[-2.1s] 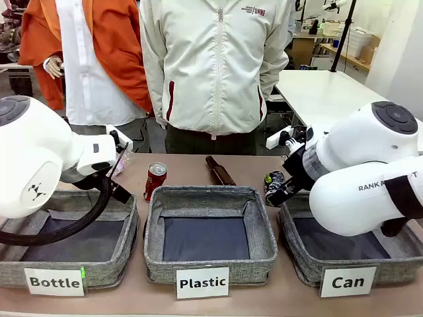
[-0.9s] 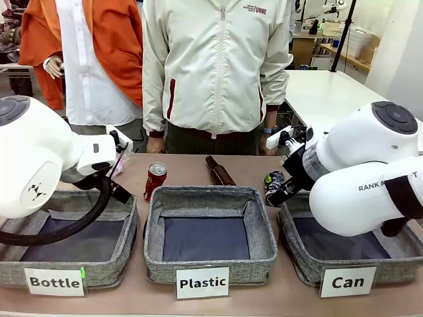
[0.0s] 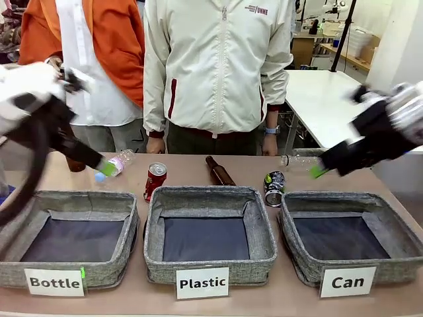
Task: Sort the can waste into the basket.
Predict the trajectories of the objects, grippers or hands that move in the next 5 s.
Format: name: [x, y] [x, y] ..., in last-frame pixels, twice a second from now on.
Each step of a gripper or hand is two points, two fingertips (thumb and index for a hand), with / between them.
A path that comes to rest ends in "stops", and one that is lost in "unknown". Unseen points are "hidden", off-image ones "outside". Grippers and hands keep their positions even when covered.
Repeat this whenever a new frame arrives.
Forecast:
brown glass bottle: [72, 146] [72, 146] [72, 146] [72, 146] [73, 144] [101, 130] [131, 134] [109, 167] [87, 209] [89, 222] [90, 232]
hand on the left: [163, 157]/[157, 164] [160, 156]/[154, 163] [153, 157]/[143, 162] [114, 154]/[94, 154] [82, 151]/[57, 148] [110, 133]/[102, 143] [139, 125]/[145, 146] [112, 155]/[122, 173] [105, 183]/[71, 209] [109, 180]/[81, 198] [123, 168]/[103, 179]
hand on the right: [263, 155]/[268, 160] [262, 155]/[268, 161] [262, 155]/[267, 161] [261, 156]/[266, 162] [260, 156]/[266, 162] [259, 155]/[265, 162] [257, 156]/[263, 162] [256, 155]/[261, 161] [255, 153]/[259, 159] [253, 153]/[257, 159] [249, 153]/[253, 159]
robot's left gripper: [117, 174]/[97, 161] outside outside outside outside outside outside outside outside outside outside
robot's right gripper: [332, 176]/[307, 179] outside outside outside outside [343, 142]/[316, 135] [336, 143]/[309, 138] [316, 159]/[287, 152] [293, 175]/[265, 170] [286, 187]/[259, 181] [280, 194]/[261, 189]

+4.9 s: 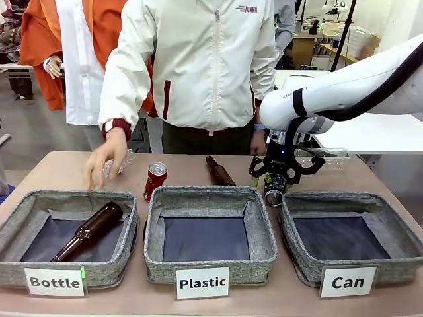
brown glass bottle: [221, 174] [221, 174] [221, 174] [221, 174] [221, 174] [221, 174] [221, 174] [221, 174] [217, 164] [210, 146] [211, 142]
crushed black Pepsi can: [274, 188] [274, 188] [275, 184] [288, 169] [322, 163] [357, 173] [361, 184] [348, 212] [325, 245] stops
hand on the left: [112, 177]/[89, 189] [167, 133]/[161, 137] [147, 157]/[141, 164] [142, 157]/[136, 164] [145, 157]/[139, 164] [149, 158]/[144, 165] [158, 157]/[153, 165] [165, 157]/[160, 164] [167, 157]/[163, 164] [170, 155]/[164, 163] [181, 147]/[175, 159]
hand on the right: [251, 153]/[255, 158] [240, 155]/[246, 162] [232, 155]/[237, 161] [233, 155]/[238, 161] [232, 155]/[238, 161] [225, 156]/[232, 162] [214, 162]/[216, 169] [207, 166]/[207, 177] [204, 156]/[206, 171] [205, 140]/[204, 155] [215, 140]/[205, 151]
robot's right gripper: [283, 192]/[258, 186] [274, 195]/[269, 194] [274, 195]/[269, 194] [278, 186]/[278, 186] [312, 164]/[312, 164] [346, 197]/[346, 197] [352, 206]/[356, 211] [348, 199]/[356, 211] [347, 192]/[359, 213] [365, 188]/[378, 184] [383, 180]/[402, 148]

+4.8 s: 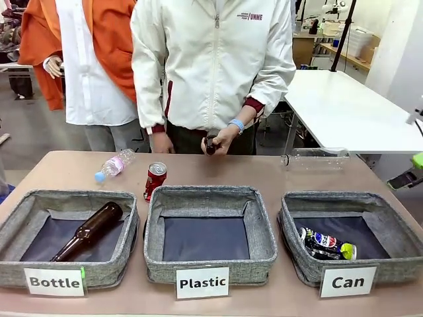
brown glass bottle: [90, 232] [90, 232] [90, 232] [90, 232] [90, 232] [93, 233] [97, 234] [100, 235] [105, 236] stops
brown glass bottle: [211, 143] [211, 140] [210, 137] [130, 145] [67, 215] [69, 221] [70, 228] [72, 235] [76, 239] stops
hand on the left: [174, 153]/[167, 161] [192, 138]/[187, 156] [210, 124]/[207, 150] [127, 140]/[106, 155] [81, 204]/[48, 218] [102, 190]/[76, 202] [122, 177]/[105, 187] [143, 163]/[133, 171] [151, 159]/[145, 166] [151, 160]/[145, 167] [158, 160]/[153, 167]
hand on the right: [213, 142]/[204, 151] [217, 138]/[207, 151] [221, 134]/[210, 151] [231, 154]/[238, 158] [248, 155]/[252, 161] [242, 155]/[247, 162] [236, 156]/[241, 162] [230, 156]/[236, 163] [229, 157]/[235, 164] [232, 158]/[238, 164] [237, 159]/[242, 165]
robot's left gripper: outside outside outside outside outside outside outside outside outside outside [14, 185]/[25, 167]
robot's right gripper: [391, 187]/[413, 165] [367, 161]/[381, 125] [375, 175]/[390, 141] stops

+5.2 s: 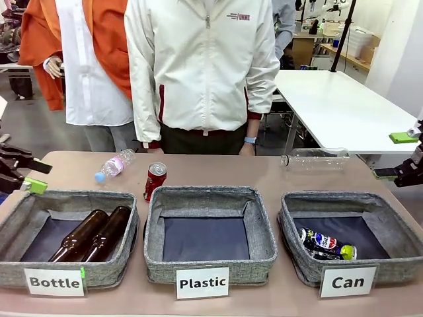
small plastic bottle with blue cap: [116, 165] [116, 165] [117, 165] [120, 165] [162, 146] [197, 145] [207, 193] [213, 243] [221, 249] stops
hand on the left: [163, 159]/[157, 166] [185, 139]/[184, 147] [169, 140]/[164, 149] [136, 158]/[118, 169] [165, 141]/[157, 158] [196, 140]/[191, 164] [202, 159]/[184, 188] [206, 156]/[186, 181] [205, 148]/[201, 161] [182, 153]/[177, 163] [168, 157]/[162, 164]
hand on the right: [239, 159]/[245, 166] [249, 160]/[253, 167] [252, 161]/[257, 168] [252, 161]/[257, 168] [251, 161]/[255, 167] [252, 160]/[256, 167] [255, 159]/[260, 165] [258, 158]/[263, 165] [257, 158]/[262, 165] [249, 158]/[254, 164] [244, 157]/[249, 164]
robot's left gripper: [40, 188]/[46, 169] [29, 188]/[36, 169] [72, 174]/[76, 154] [10, 153]/[20, 134] outside outside [47, 153]/[54, 133] [67, 163]/[76, 143] [9, 157]/[25, 138] [84, 169]/[95, 149] [116, 184]/[124, 164]

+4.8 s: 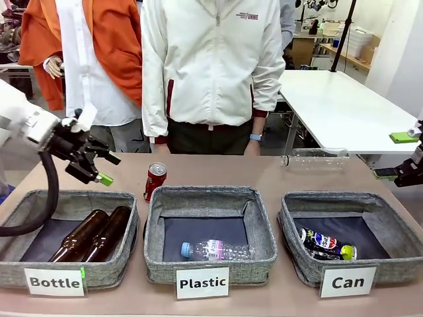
dented red can: [155, 182] [155, 182] [155, 182] [155, 182] [155, 182] [155, 182] [155, 182] [155, 181] [123, 180] [70, 179] [56, 176]
large clear plastic bottle: [316, 160] [316, 160] [316, 160] [316, 160] [316, 160] [316, 160] [312, 159] [294, 152] [268, 152] [236, 156] [216, 189]
hand on the left: [169, 157]/[163, 164] [166, 157]/[160, 164] [163, 157]/[157, 164] [172, 157]/[166, 165] [183, 158]/[177, 165] [184, 158]/[178, 165] [185, 158]/[179, 165] [183, 158]/[177, 165] [180, 157]/[174, 164] [177, 155]/[171, 162] [175, 153]/[169, 160]
hand on the right: [244, 157]/[249, 164] [243, 158]/[249, 164] [243, 158]/[248, 164] [248, 156]/[253, 162] [249, 154]/[256, 157] [275, 149]/[290, 161] [295, 145]/[312, 164] [298, 143]/[291, 163] [285, 147]/[259, 164] [263, 154]/[220, 165] [252, 155]/[231, 180]
robot's left gripper: [108, 181]/[117, 161] [125, 181]/[131, 163] [136, 183]/[142, 165] [145, 187]/[148, 170] [150, 192]/[152, 175] [154, 193]/[156, 177] [159, 188]/[160, 184] [162, 186]/[162, 185] [146, 176]/[148, 170] [60, 185]/[67, 176] [61, 186]/[68, 177]

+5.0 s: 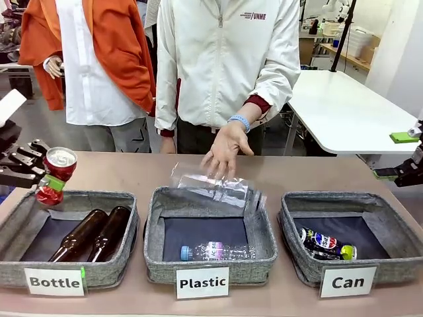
dented red can: [56, 176] [116, 165] [138, 176] [210, 180] [282, 184] [315, 196] [338, 211] [335, 223] [332, 242] stops
small plastic bottle with blue cap: [219, 252] [235, 250] stops
large clear plastic bottle: [216, 189] [208, 234] stops
hand on the left: [175, 153]/[169, 160] [175, 154]/[169, 161] [172, 155]/[166, 162] outside outside outside [173, 158]/[167, 166] [193, 157]/[187, 164] [200, 156]/[194, 163] [195, 158]/[189, 165] [190, 159]/[184, 166]
hand on the right: [252, 155]/[231, 180] [260, 147]/[237, 174] [234, 139]/[228, 143] outside outside outside [262, 137]/[266, 145] [276, 142]/[280, 149] [287, 146]/[291, 153] [281, 151]/[285, 158] [275, 157]/[279, 163]
robot's left gripper: [61, 186]/[68, 177] [118, 172]/[122, 165] [145, 184]/[147, 177] [206, 197]/[206, 187] [286, 192]/[285, 181] [339, 210]/[338, 197] [336, 216]/[336, 203] [343, 218]/[342, 196] [341, 222]/[339, 187] [326, 217]/[321, 183] [237, 178]/[229, 157]
robot's right gripper: [376, 174]/[391, 140] [376, 174]/[391, 140] [376, 174]/[391, 140] [376, 174]/[392, 140] [416, 182]/outside outside outside outside outside outside [416, 190]/[422, 160]

